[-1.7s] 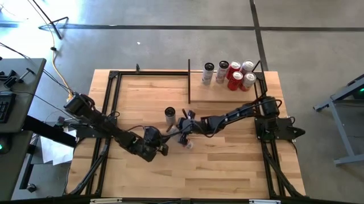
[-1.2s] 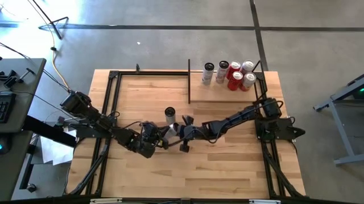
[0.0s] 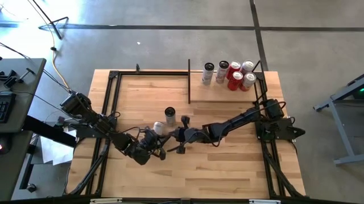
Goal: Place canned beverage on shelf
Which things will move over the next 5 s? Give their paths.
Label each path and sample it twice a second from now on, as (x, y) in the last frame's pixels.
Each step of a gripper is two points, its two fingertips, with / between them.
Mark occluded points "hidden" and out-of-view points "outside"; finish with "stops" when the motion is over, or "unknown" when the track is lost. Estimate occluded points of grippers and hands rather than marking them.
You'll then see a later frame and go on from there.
silver can with black top: (158, 133) (149, 129) (141, 127) (133, 131) (130, 131) (131, 133) (135, 140) (142, 149) (149, 159) (154, 164) (155, 165)
robot's left gripper: (170, 136)/(170, 136) (163, 139)/(163, 139) (148, 133)/(150, 136) (134, 118)/(140, 124) (129, 120)/(139, 126) (132, 124)/(140, 129) (138, 130)/(143, 136) (158, 150)/(157, 156) (160, 158)/(157, 164) (163, 164)/(159, 169) (164, 163)/(160, 168)
robot's right gripper: (169, 133)/(169, 133) (175, 137)/(175, 137) (182, 143)/(182, 143) (184, 145)/(184, 145) (184, 146)/(184, 146) (184, 146)/(184, 146) (185, 147)/(185, 147) (184, 156)/(184, 153) (176, 164)/(171, 151) (173, 167)/(165, 154) (171, 165)/(164, 152)

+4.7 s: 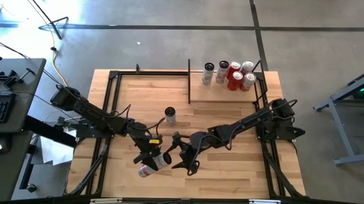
robot's right gripper: (171, 167)/(164, 154) (171, 165)/(164, 152) (170, 162)/(164, 149) (174, 156)/(169, 142) (173, 164)/(166, 150) (173, 165)/(165, 152) (175, 157)/(171, 149) (177, 154)/(174, 147) (174, 162)/(167, 149) (173, 166)/(164, 153) (172, 165)/(164, 153)

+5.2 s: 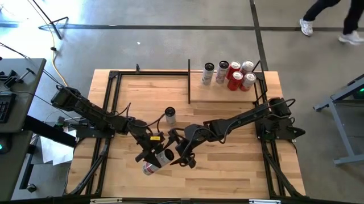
silver can with black top: (159, 162) (161, 163) (164, 162) (181, 151) (203, 124) (210, 107) (217, 91) (222, 77) stops
robot's left gripper: (167, 160)/(163, 166) (168, 160)/(163, 165) (171, 154)/(166, 163) (170, 141)/(166, 153) (164, 136)/(163, 143) (159, 132)/(159, 132) stops
robot's right gripper: (171, 165)/(163, 153) (170, 165)/(164, 155) (173, 164)/(167, 155) (185, 156)/(181, 146) (208, 124)/(209, 114) (220, 101)/(222, 92) (226, 86)/(228, 78) (223, 83)/(225, 76) stops

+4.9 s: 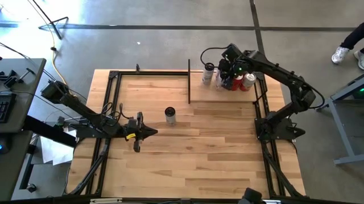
robot's left gripper: (158, 132)/(158, 132) (158, 132)/(158, 132) (158, 132)/(158, 132) (158, 133)/(158, 133) (158, 131)/(158, 131) (157, 119)/(157, 119) (162, 109)/(162, 109) (167, 112)/(167, 112) (168, 118)/(168, 118) stops
robot's right gripper: (222, 82)/(225, 73) (223, 83)/(226, 74) (223, 82)/(228, 72) (222, 79)/(227, 68) (213, 87)/(218, 76) (193, 121)/(193, 120) (177, 128)/(177, 128) (170, 126)/(170, 126) (176, 124)/(176, 124) (185, 128)/(185, 128) (184, 120)/(184, 120)

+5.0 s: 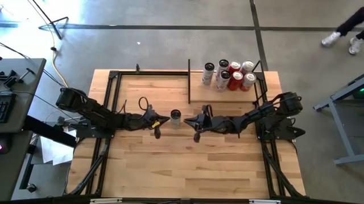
silver can with black top: (176, 119) (176, 119) (176, 120) (175, 120) (175, 119) (177, 122) (194, 112) (202, 100) (208, 89) (209, 85) (209, 83)
robot's right gripper: (184, 120)/(184, 120) (182, 124)/(185, 115) (179, 121)/(181, 111) (170, 121)/(172, 111) (171, 121)/(172, 112) (173, 124)/(175, 114) (187, 118)/(191, 107) (203, 92)/(209, 84) (206, 81)/(213, 75) (205, 79)/(211, 74) (204, 80)/(212, 73)

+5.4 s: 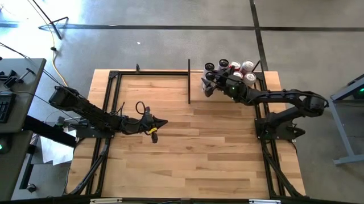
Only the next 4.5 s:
robot's left gripper: (168, 121)/(168, 121) (168, 122)/(168, 122) (168, 122)/(168, 122) (168, 121)/(168, 121) (167, 121)/(167, 121) (164, 119)/(164, 119) (163, 118)/(163, 118) (154, 110)/(154, 110) (149, 106)/(149, 106) (143, 106)/(143, 106)
robot's right gripper: (202, 78)/(210, 70) (206, 83)/(212, 75) (209, 91)/(209, 90) (210, 85)/(210, 85) (209, 86)/(209, 86) (206, 101)/(206, 101) (213, 109)/(213, 109) (220, 110)/(220, 110) (225, 108)/(225, 108) (229, 105)/(229, 105)

